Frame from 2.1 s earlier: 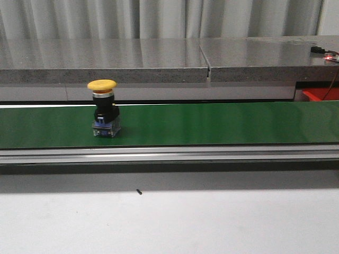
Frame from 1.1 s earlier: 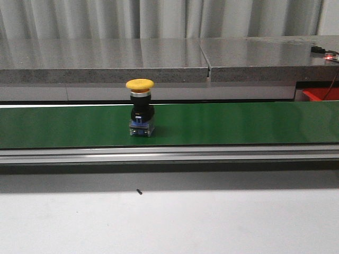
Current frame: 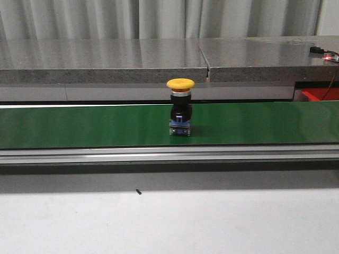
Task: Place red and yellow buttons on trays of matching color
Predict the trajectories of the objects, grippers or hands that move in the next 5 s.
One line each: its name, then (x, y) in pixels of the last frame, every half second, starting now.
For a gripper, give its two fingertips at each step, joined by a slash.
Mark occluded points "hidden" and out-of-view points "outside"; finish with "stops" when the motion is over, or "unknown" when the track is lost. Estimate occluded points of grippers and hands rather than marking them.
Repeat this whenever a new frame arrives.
yellow push button: (181, 107) (200, 107) (219, 107) (233, 106) (250, 97) (294, 51) hidden hidden hidden hidden hidden
robot's right gripper: outside outside (284, 58)/(303, 56) (243, 93)/(261, 88) (240, 94)/(253, 92) (290, 42)/(304, 41) outside outside stops

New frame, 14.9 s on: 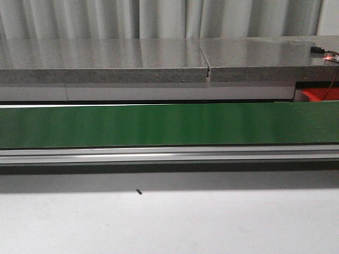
yellow push button: hidden hidden (2, 112) (8, 107) (20, 106) (36, 106) (54, 106) (74, 105) (93, 105) (112, 105) (130, 105)

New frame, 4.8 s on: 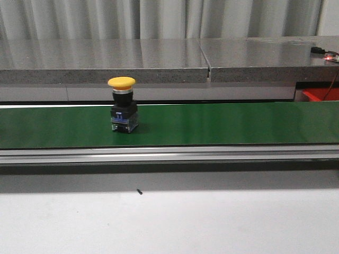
yellow push button: (123, 105) (141, 104) (159, 104) (177, 104) (196, 103) (214, 90) (258, 43) hidden hidden hidden hidden
red push button: hidden hidden (7, 110) (21, 109) (39, 109) (58, 109) (76, 108) (94, 108) (113, 108) (131, 107) (151, 107)
robot's right gripper: outside outside (338, 7)/outside (226, 33)/(259, 34) (189, 77)/(217, 76) (191, 86)/(209, 84) (271, 15)/(290, 17) outside outside stops

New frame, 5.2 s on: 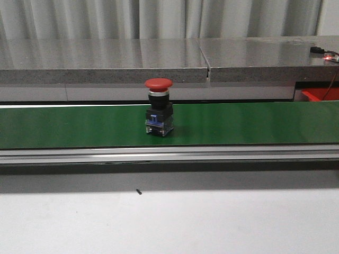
red push button: (159, 107) (176, 107) (197, 106) (216, 106) (234, 106) (252, 106) (272, 95) (310, 59) hidden hidden hidden
robot's right gripper: outside outside outside outside (318, 77)/outside (267, 95)/(292, 88) (254, 92)/(271, 89) (329, 39)/outside outside outside outside

